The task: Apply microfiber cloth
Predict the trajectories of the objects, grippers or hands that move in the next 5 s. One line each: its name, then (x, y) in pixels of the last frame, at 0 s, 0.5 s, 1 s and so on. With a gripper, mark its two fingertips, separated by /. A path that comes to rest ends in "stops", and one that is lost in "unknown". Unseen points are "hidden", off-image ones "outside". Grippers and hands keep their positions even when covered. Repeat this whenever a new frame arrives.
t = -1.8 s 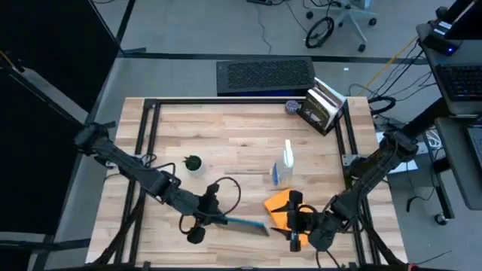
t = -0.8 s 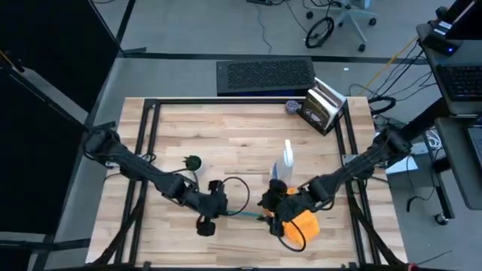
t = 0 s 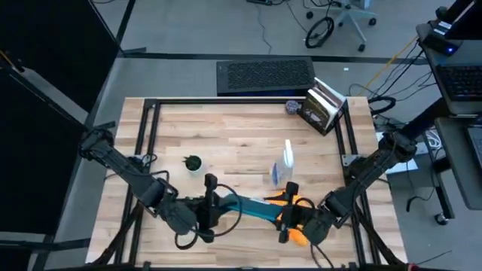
teal tablet case: (252, 208) (245, 205) (242, 216) (244, 221) (245, 218) (244, 214) (254, 201) (265, 178) (265, 170) (257, 174) (255, 171)
left gripper: (235, 208)/(236, 202) (230, 203)/(233, 199) (230, 212)/(233, 210) (233, 218)/(234, 215) (235, 215)/(237, 212) (236, 212)/(237, 209) (227, 207)/(230, 203) (225, 192)/(224, 183) (235, 186)/(231, 174) (250, 183)/(245, 170) (253, 178)/(250, 169)
right gripper: (270, 221)/(264, 199) (267, 232)/(270, 214) (273, 225)/(276, 212) (265, 211)/(267, 199) (254, 219)/(257, 206) (250, 218)/(253, 212) (261, 206)/(263, 202) (271, 184)/(273, 179) (269, 176)/(271, 172) (264, 179)/(264, 174) (260, 177)/(261, 171)

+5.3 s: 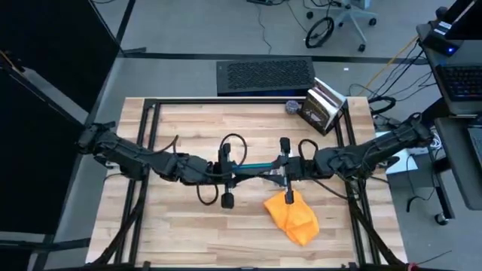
teal tablet case: (254, 169) (255, 158) (256, 137) (256, 122) (257, 116) (262, 115) (264, 116) (264, 115) (271, 117) (284, 123) (286, 131)
left gripper: (255, 175)/(253, 168) (257, 163)/(255, 158) (258, 145)/(256, 141) (258, 131)/(256, 127) (258, 125)/(256, 121) (263, 124)/(261, 120) (265, 125)/(263, 120) (266, 124)/(265, 120) (274, 126)/(273, 121) (285, 133)/(285, 128) (285, 140)/(285, 135)
right gripper: (258, 175)/(259, 169) (295, 163)/(294, 144) (307, 154)/(308, 132) (306, 155)/(307, 133) (302, 159)/(305, 136) (299, 166)/(301, 143) (294, 166)/(295, 143) (289, 166)/(289, 143) (283, 167)/(284, 144) (280, 167)/(279, 145) (281, 167)/(279, 147)

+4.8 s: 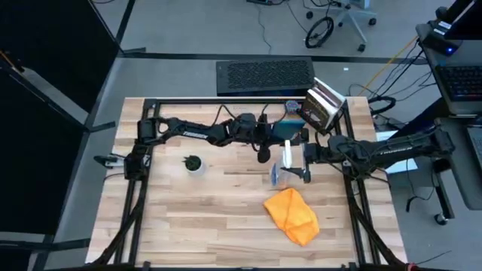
teal tablet case: (286, 131) (286, 131) (284, 126) (277, 119) (276, 117) (277, 146) (278, 181) (282, 197) (285, 199) (278, 199) (259, 201)
clear spray bottle: (282, 166) (282, 166) (282, 166) (290, 166) stops
left gripper: (285, 140)/(285, 135) (285, 140)/(285, 135) (285, 135)/(285, 130) (276, 126)/(276, 122) (274, 125)/(273, 120) (274, 152)/(273, 148) (274, 187)/(274, 182) (278, 201)/(279, 197) (280, 203)/(281, 199) (273, 203)/(273, 198) (255, 210)/(254, 206)
right gripper: (280, 168)/(279, 145) (283, 166)/(279, 149) (282, 165)/(280, 147) (289, 166)/(289, 145) (304, 163)/(305, 142) (307, 178)/(308, 159) (307, 198)/(308, 181) (306, 210)/(306, 193) (304, 216)/(304, 198) (297, 225)/(296, 203) (290, 229)/(290, 209)

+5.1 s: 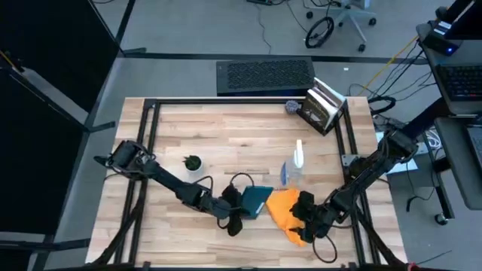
teal tablet case: (255, 202) (252, 214) (254, 202) (251, 200) (249, 210) (249, 217) stops
orange microfiber cloth: (293, 217) (292, 217) (290, 220) (290, 220) (290, 220) (288, 221) (274, 223) (255, 221) (254, 212) (259, 205) (254, 219)
left gripper: (251, 212)/(249, 209) (244, 224)/(243, 221) (246, 214)/(245, 210) (246, 213)/(244, 209) (242, 216)/(241, 209) (238, 222)/(237, 212) (236, 229)/(235, 220) (238, 230)/(238, 225) (241, 227)/(240, 224) stops
right gripper: (288, 230)/(289, 210) (287, 224)/(289, 214) (288, 225)/(290, 221) (288, 225)/(290, 221) (288, 226)/(290, 221) (287, 226)/(289, 222) (274, 226)/(275, 221) (252, 224)/(252, 219) (248, 216)/(249, 212) (255, 210)/(256, 205) (251, 223)/(252, 218)

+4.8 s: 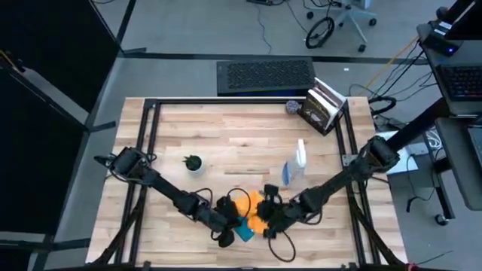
orange microfiber cloth: (256, 212) (250, 230) (252, 217) (253, 203) (252, 197) (250, 200) (262, 200) (269, 206) (268, 207) (264, 202) (257, 198)
left gripper: (241, 225)/(240, 221) (241, 225)/(240, 221) (240, 226)/(240, 222) (240, 226)/(239, 222) (240, 226)/(239, 222) (240, 225)/(239, 221) (239, 225)/(238, 221) (232, 223)/(232, 214) (231, 222)/(231, 213) (236, 225)/(234, 221) (238, 227)/(237, 224)
right gripper: (255, 215)/(256, 211) (245, 234)/(246, 229) (247, 222)/(248, 217) (248, 210)/(250, 206) (248, 205)/(249, 200) (247, 208)/(249, 203) (259, 205)/(260, 200) (264, 212)/(266, 207) (261, 216)/(263, 211) (256, 212)/(258, 207) (251, 207)/(252, 202)

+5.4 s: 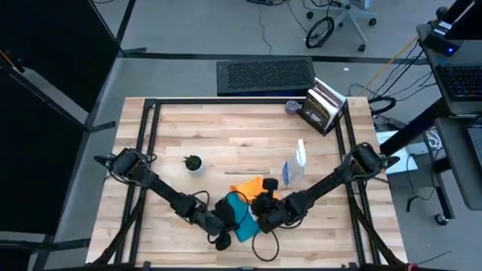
orange microfiber cloth: (256, 196) (267, 205) (258, 221) (248, 222) (249, 230) (249, 226) (250, 222) (272, 229) (314, 223) (323, 223) (324, 225)
left gripper: (239, 227)/(237, 224) (235, 219)/(233, 214) (239, 203)/(240, 198) (242, 203)/(242, 199) (242, 202)/(244, 199) (243, 203)/(244, 199) (243, 203)/(245, 199) (244, 204)/(244, 201) (227, 208)/(225, 203) (226, 215)/(223, 210) (229, 222)/(226, 218)
right gripper: (251, 205)/(252, 200) (266, 210)/(267, 205) (261, 224)/(262, 219) (245, 226)/(246, 221) (244, 233)/(246, 228) (246, 229)/(247, 225) (247, 226)/(249, 221) (271, 230)/(272, 226) (299, 221)/(304, 210) (284, 217)/(290, 204) (258, 215)/(264, 202)

